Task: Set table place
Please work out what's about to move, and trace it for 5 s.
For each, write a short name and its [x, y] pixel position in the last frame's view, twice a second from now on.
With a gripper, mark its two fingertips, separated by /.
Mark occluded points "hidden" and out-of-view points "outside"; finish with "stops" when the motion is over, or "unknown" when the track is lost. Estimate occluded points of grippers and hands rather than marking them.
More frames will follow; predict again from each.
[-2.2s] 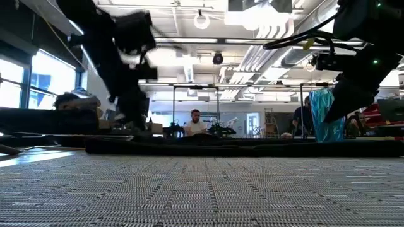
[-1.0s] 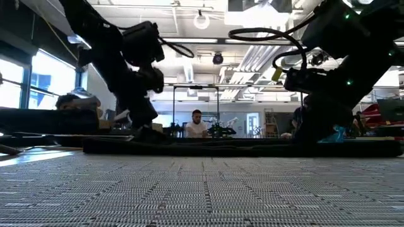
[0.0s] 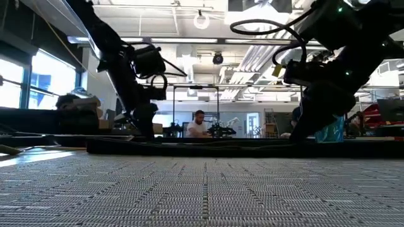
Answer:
black cloth napkin: [241, 149] [235, 147] [228, 146] [223, 146] [223, 148] [223, 148] [221, 149] stops
left gripper: [153, 140]/[148, 140] [146, 131]/[142, 132] [139, 123]/[135, 123] [134, 117]/[130, 118] [131, 115]/[126, 117] [126, 114]/[120, 115] [119, 124]/[109, 127] [113, 133]/[98, 138] [122, 128]/[111, 131] [137, 117]/[130, 118] [120, 126]/[107, 129]
right gripper: [289, 141]/[295, 144] [291, 141]/[297, 144] [293, 142]/[299, 144] [294, 142]/[300, 144] [297, 139]/[303, 141] [315, 128]/[321, 130] [329, 134]/[336, 136] [343, 140]/[352, 143] [343, 139]/[353, 142] [335, 124]/[353, 125] [335, 129]/[359, 132]

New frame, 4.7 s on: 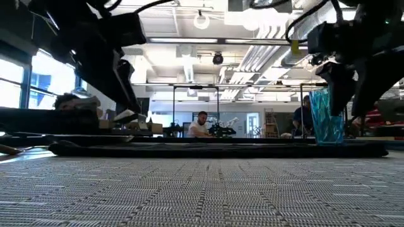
black cloth napkin: [218, 150] [218, 150] [219, 151] [220, 151] [224, 145] [230, 140] [234, 140] [235, 138] [235, 136] [237, 137] [240, 143]
left gripper: [141, 113]/[135, 114] [105, 135]/[88, 138] [89, 149]/[70, 154] [85, 152]/[76, 155] [78, 138]/[73, 140] [65, 123]/[59, 125] [62, 118]/[56, 120] [88, 118]/[83, 119] [115, 118]/[110, 119] [129, 118]/[125, 119] [138, 115]/[133, 117]
right gripper: [333, 116]/[355, 116] [336, 137]/[361, 142] [347, 149]/[372, 154] [358, 152]/[370, 155] [376, 132]/[384, 135] [394, 116]/[399, 119] [395, 113]/[395, 115] [371, 115]/[374, 117] [347, 117]/[353, 119] [340, 124]/[346, 125] [346, 125]/[352, 126]

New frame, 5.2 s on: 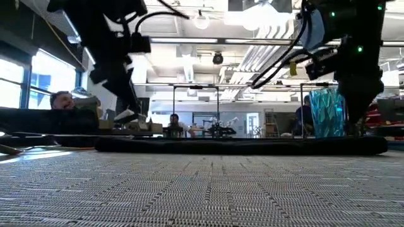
black cloth napkin: [241, 146] [241, 146] [244, 147] [244, 146] [243, 146] [243, 146] [234, 146] [231, 146] [231, 146] [229, 146] [222, 146]
grey woven placemat: [208, 174] [208, 174] [209, 174] [206, 174] [206, 174] [206, 174] [201, 174] [198, 174] [198, 174] [195, 174] [188, 174]
left gripper: [141, 113]/[136, 115] [143, 127]/[137, 130] [125, 145]/[118, 147] [127, 139]/[120, 141] [144, 120]/[139, 122] [159, 103]/[155, 108] [162, 101]/[158, 105] [162, 101]/[158, 105] [162, 101]/[158, 105] [164, 103]/[160, 107] [172, 113]/[168, 117]
right gripper: [350, 123]/[355, 124] [318, 147]/[328, 149] [329, 149]/[339, 152] [342, 127]/[351, 129] [356, 113]/[362, 119] [356, 134]/[367, 147] [349, 138]/[369, 152] [347, 139]/[368, 153] [342, 133]/[359, 150] [341, 137]/[360, 152] [334, 138]/[350, 151]

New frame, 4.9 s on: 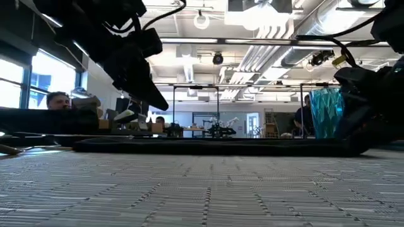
black cloth napkin: [223, 146] [215, 146] [219, 142] [243, 141] [268, 136] [247, 134] [230, 131] [206, 130] [187, 133] [179, 137] [174, 141]
left gripper: [169, 107]/[165, 111] [184, 139]/[179, 141] [191, 148]/[186, 151] [201, 114]/[197, 119] [183, 131]/[179, 134] [181, 139]/[176, 142] [152, 110]/[148, 113] [132, 91]/[128, 95] [124, 87]/[120, 91] stops
right gripper: [335, 137]/[353, 152] [333, 141]/[341, 149] [332, 143]/[339, 148] [345, 108]/[351, 113] [343, 81]/[349, 84] [284, 59]/[290, 64] [240, 69]/[246, 74] [190, 77]/[196, 82] [156, 93]/[162, 98] [166, 93]/[173, 99] [194, 78]/[205, 84]

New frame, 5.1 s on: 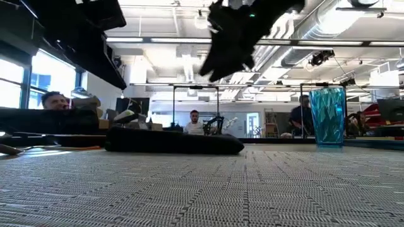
black cloth napkin: [173, 142] [173, 142] [173, 142] [173, 142] [168, 141] [165, 139] [165, 141] [165, 142] [163, 142] stops
left gripper: [127, 86]/[123, 90] [141, 122]/[133, 124] [144, 132]/[129, 132] [139, 134]/[127, 134] [142, 130]/[136, 131] [146, 123]/[141, 124] [138, 118]/[134, 119] [132, 138]/[125, 139] [121, 141]/[114, 142] [143, 112]/[138, 115] [125, 137]/[119, 138]
right gripper: [200, 74]/[211, 81] [210, 113]/[218, 119] [213, 127]/[219, 131] [211, 130]/[217, 134] [211, 130]/[217, 134] [211, 130]/[217, 134] [210, 117]/[217, 122] [208, 134]/[214, 137] [219, 139]/[225, 142] [233, 114]/[239, 119] [263, 147]/[267, 151]

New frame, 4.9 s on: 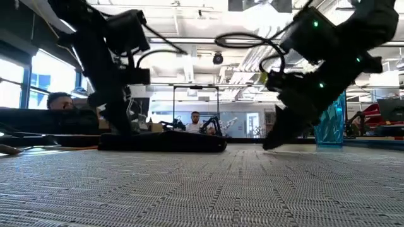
black cloth napkin: [163, 142] [153, 144] [149, 144] [145, 145] [139, 145] [130, 146] [123, 147] [118, 145] [114, 143] [113, 143] [109, 143]
grey woven placemat: [192, 172] [197, 172] [201, 172] [205, 172] [208, 171] [211, 171] [214, 170] [216, 169] [218, 168] [218, 168] [215, 168]
left gripper: [131, 136]/[125, 137] [103, 141]/[96, 141] [114, 131]/[109, 132] [114, 131]/[108, 132] [95, 139]/[88, 140] [77, 140]/[69, 141] [62, 139]/[54, 140] [59, 134]/[51, 136] [56, 129]/[48, 132] [122, 97]/[118, 100] [147, 132]/[142, 133]
right gripper: [263, 147]/[266, 150] [264, 149]/[268, 153] [263, 148]/[267, 152] [262, 148]/[266, 152] [263, 148]/[267, 152] [266, 148]/[270, 152] [266, 148]/[270, 151] [258, 148]/[262, 151] [250, 148]/[254, 151] [251, 144]/[260, 149] [249, 148]/[260, 151]

